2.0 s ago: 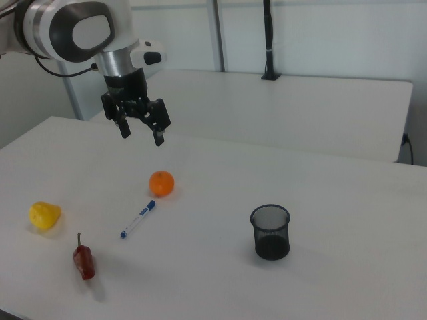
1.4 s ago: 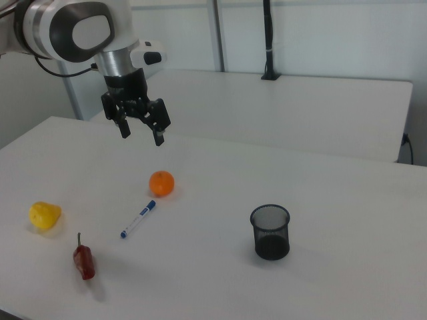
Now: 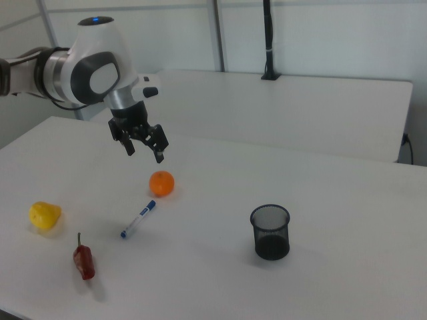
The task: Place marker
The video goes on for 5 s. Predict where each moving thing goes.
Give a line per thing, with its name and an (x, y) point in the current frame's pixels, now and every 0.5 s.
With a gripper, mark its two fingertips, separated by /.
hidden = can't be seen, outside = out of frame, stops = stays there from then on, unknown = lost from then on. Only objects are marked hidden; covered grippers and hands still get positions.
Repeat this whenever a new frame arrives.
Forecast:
blue and white marker: (138, 219) (138, 219) (138, 219) (138, 219) (139, 220) (139, 219) (139, 210) (140, 181) (142, 154) (186, 151) (229, 149)
gripper: (161, 161)/(134, 154) (157, 179)/(133, 172) (159, 198)/(137, 193) (158, 206)/(140, 202) (154, 213)/(143, 211) (151, 213)/(147, 212) (152, 204)/(148, 203) (151, 171)/(147, 170) (155, 145)/(151, 144) (196, 134)/(191, 132) (242, 134)/(238, 132)

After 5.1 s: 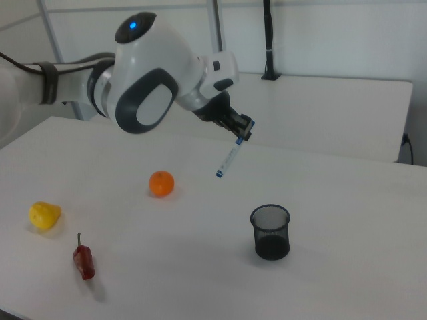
blue and white marker: (236, 149) (256, 168) (277, 188) (281, 202) (277, 213) (273, 225) stops
gripper: (248, 136)/(243, 134) (277, 157)/(272, 155) (293, 173)/(289, 171) (291, 195)/(286, 193) (290, 202)/(283, 199) (296, 202)/(272, 191) (298, 198)/(271, 184) (281, 182)/(250, 168) (211, 142)/(184, 123) (152, 119)/(125, 105) (140, 131)/(110, 123)

